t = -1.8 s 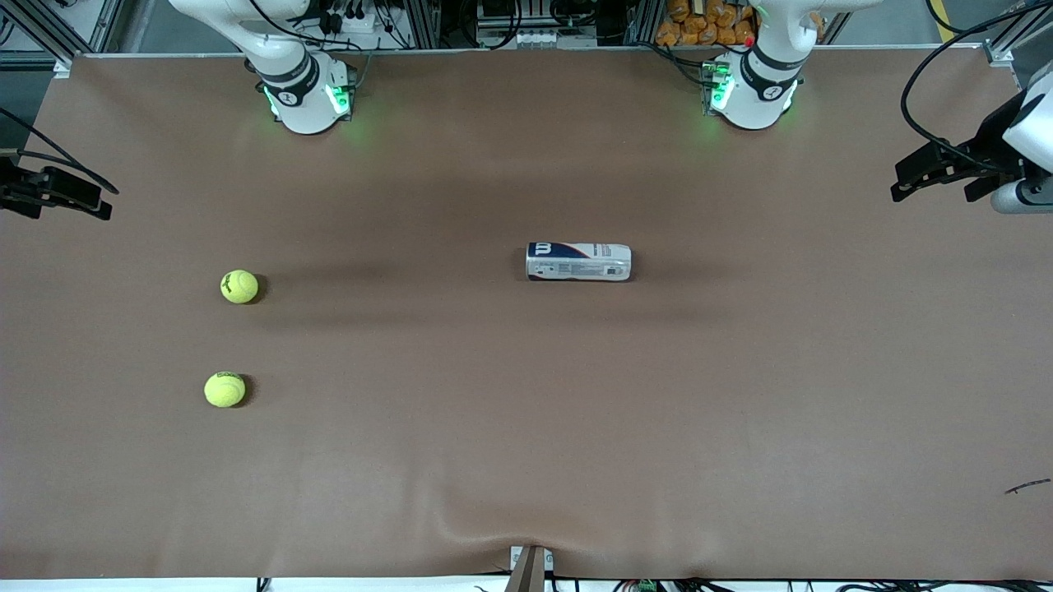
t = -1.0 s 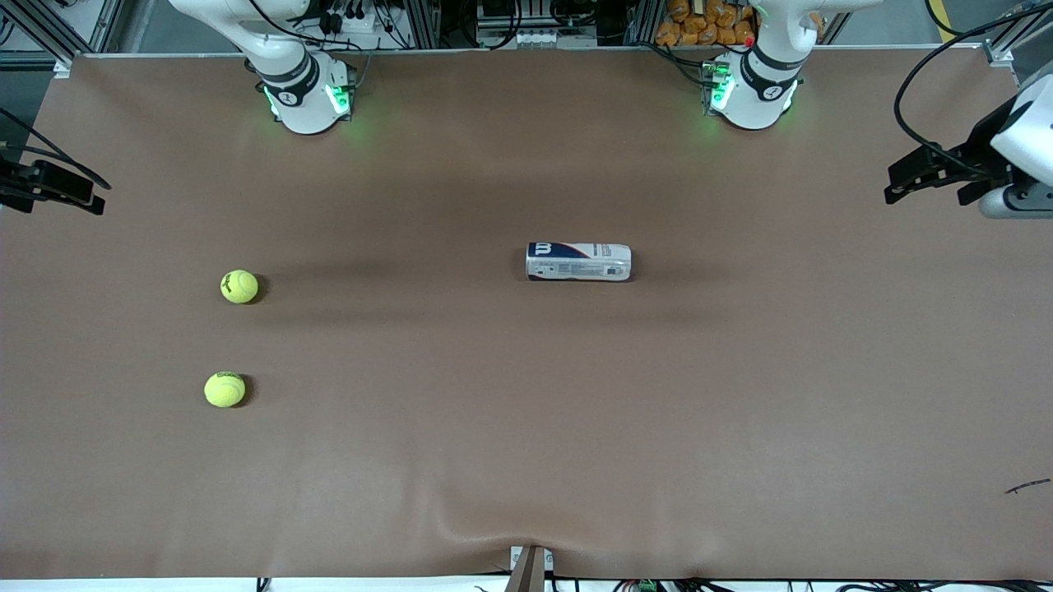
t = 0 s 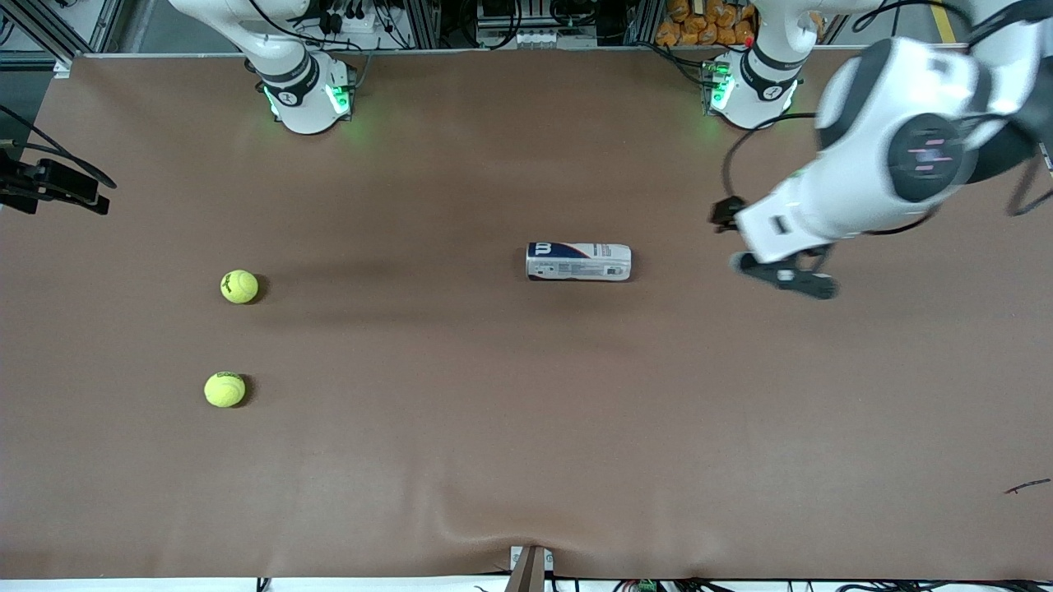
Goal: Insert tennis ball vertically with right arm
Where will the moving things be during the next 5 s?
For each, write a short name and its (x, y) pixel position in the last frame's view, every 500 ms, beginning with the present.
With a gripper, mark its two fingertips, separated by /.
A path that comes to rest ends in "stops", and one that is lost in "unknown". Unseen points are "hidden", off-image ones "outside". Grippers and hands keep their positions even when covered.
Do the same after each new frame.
white and blue tennis ball can: (579, 261) (579, 261) (579, 261) (579, 261) (579, 261) (579, 261) (579, 261) (579, 261) (572, 265) (564, 268) (555, 275)
robot's left gripper: (724, 228)/(779, 246) (625, 228)/(668, 260) (598, 250)/(617, 294) (576, 244)/(584, 287) (581, 242)/(585, 282) (576, 233)/(576, 272) (586, 238)/(583, 276) (582, 241)/(579, 278) (583, 251)/(580, 278) (576, 257)/(573, 283) (563, 263)/(558, 292)
robot's right gripper: (39, 207)/(106, 208) (58, 216)/(123, 215) (81, 235)/(142, 234) (119, 262)/(176, 260) (115, 283)/(171, 283) (88, 312)/(146, 314) (80, 333)/(138, 336) (129, 335)/(180, 337) (156, 360)/(204, 362) (191, 361)/(236, 370) (199, 368)/(241, 380)

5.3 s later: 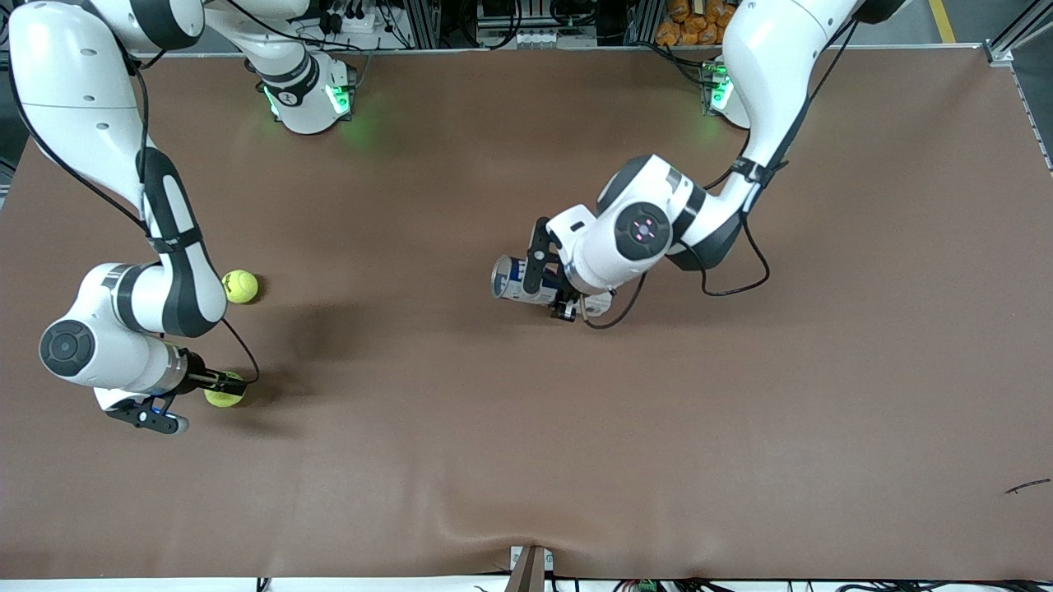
white and blue tennis ball can: (546, 288) (513, 290) (492, 293) (479, 291) (467, 289) stops
yellow tennis ball: (224, 390) (224, 390) (224, 390) (217, 391) (210, 392) (234, 376) (305, 335) (377, 293) (431, 265) (452, 268) (456, 273)
robot's left gripper: (559, 275)/(553, 305) (529, 282)/(521, 313) (500, 288)/(493, 319) (467, 286)/(465, 316) (455, 280)/(454, 308) stops
robot's right gripper: (198, 375)/(239, 387) (205, 378)/(245, 390) (202, 381)/(241, 394) (209, 384)/(237, 393) (201, 392)/(231, 399) (189, 377)/(222, 383) (254, 334)/(290, 341) (359, 281)/(392, 297) (434, 240)/(464, 262) (435, 253)/(464, 275) (438, 252)/(471, 277)

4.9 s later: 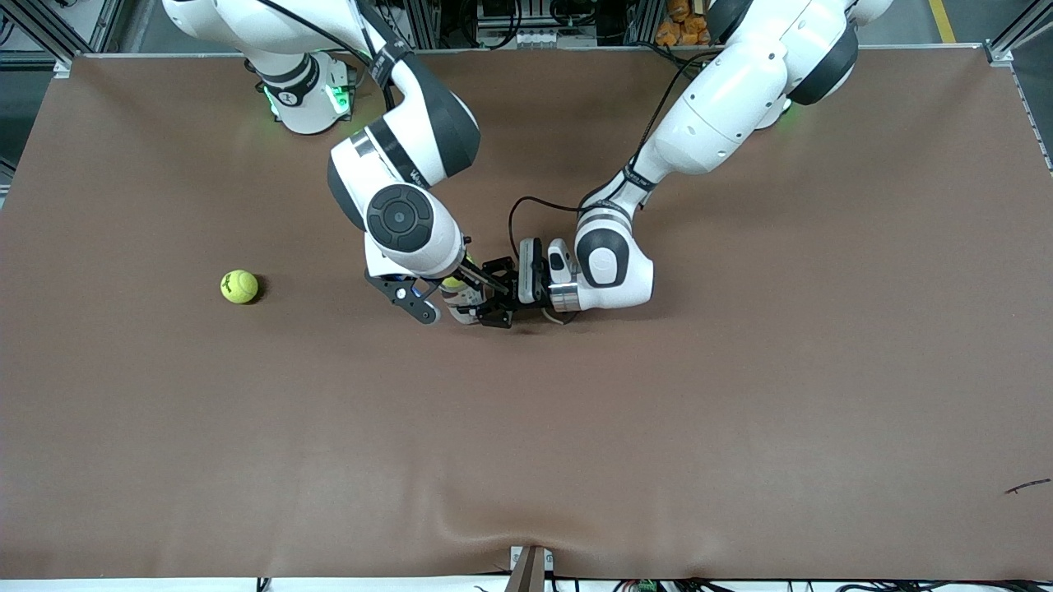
yellow tennis ball: (456, 273) (456, 273) (456, 273) (456, 273) (457, 273) (459, 279) (466, 306) stops
yellow tennis ball: (239, 286) (239, 286) (239, 286) (239, 286) (239, 286) (239, 286) (239, 286) (237, 290) (235, 295) (285, 295) (396, 270)
robot's right gripper: (439, 253)/(470, 276) (436, 250)/(475, 281) (359, 264)/(401, 299) (237, 287)/(283, 312) (197, 291)/(242, 305) (205, 286)/(247, 293) (212, 279)/(253, 286) (222, 284)/(251, 289) (211, 291)/(241, 295) (264, 294)/(298, 303) (385, 263)/(417, 280)

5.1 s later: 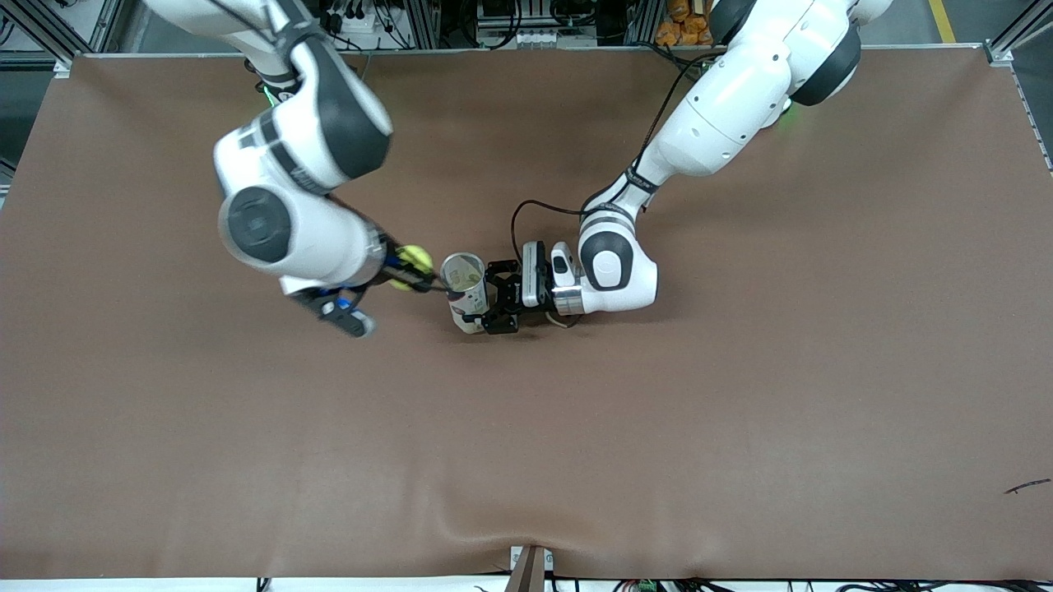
yellow tennis ball: (410, 266) (462, 263) (467, 276) (465, 292) stops
robot's left gripper: (465, 283)/(463, 318) (464, 282)/(462, 317) (465, 282)/(462, 317) (464, 280)/(462, 316) (466, 277)/(465, 319) (470, 278)/(469, 320) (478, 281)/(478, 323) (487, 282)/(487, 324) (512, 279)/(511, 321) (553, 288)/(549, 331) (586, 298)/(580, 343)
robot's right gripper: (396, 258)/(428, 276) (447, 253)/(477, 272) (442, 260)/(481, 286) (421, 260)/(464, 290) (298, 294)/(348, 309) (169, 270)/(224, 276) (95, 241)/(157, 239) (54, 216)/(121, 213) (53, 210)/(120, 210) (42, 213)/(110, 213) (44, 213)/(111, 213)

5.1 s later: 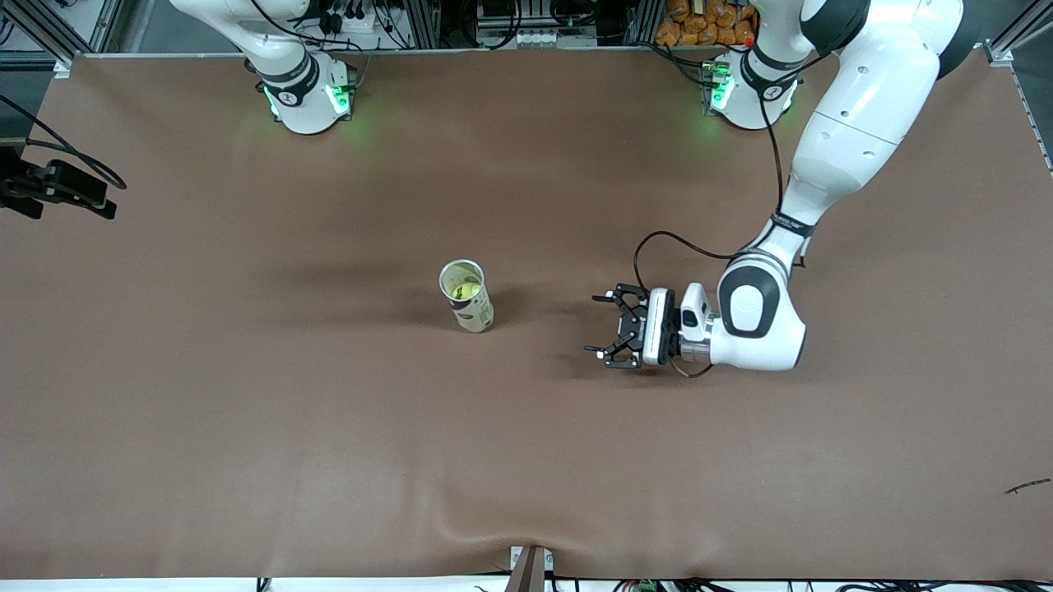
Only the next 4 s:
robot's left gripper: (592, 300)/(585, 346) (623, 298)/(619, 346) (666, 276)/(677, 324) (713, 258)/(748, 296) (747, 223)/(800, 240) (835, 210)/(902, 217) (865, 203)/(933, 199) (873, 200)/(938, 194) (883, 211)/(947, 202)
robot's right gripper: (45, 213)/(112, 213) (71, 217)/(136, 219) (74, 232)/(139, 233) (71, 229)/(136, 231) stops

